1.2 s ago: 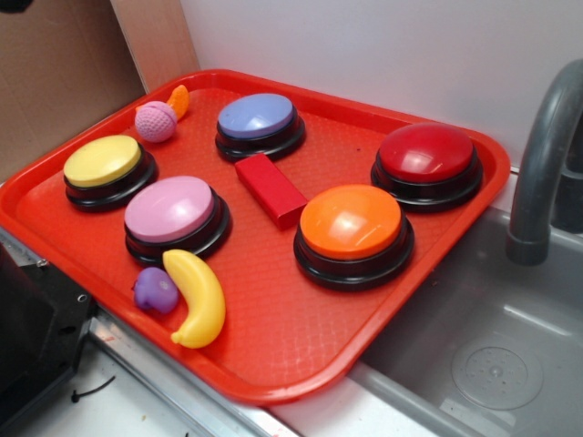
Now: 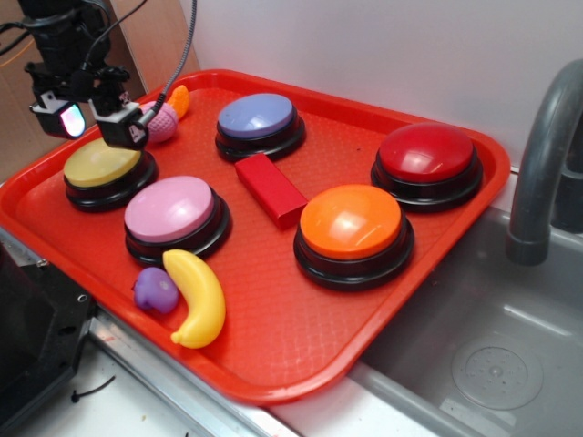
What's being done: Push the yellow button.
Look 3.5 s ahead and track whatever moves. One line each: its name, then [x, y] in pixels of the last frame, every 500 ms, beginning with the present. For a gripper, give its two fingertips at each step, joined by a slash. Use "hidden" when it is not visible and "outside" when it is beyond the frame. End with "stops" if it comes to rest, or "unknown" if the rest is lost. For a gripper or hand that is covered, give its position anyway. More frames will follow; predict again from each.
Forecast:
robot's right gripper: [82, 136]/[133, 143] [92, 149]/[142, 160] [89, 140]/[140, 152] [87, 117]/[137, 129] [75, 96]/[126, 107] [56, 87]/[107, 99] [43, 69]/[96, 80] [34, 57]/[87, 67]

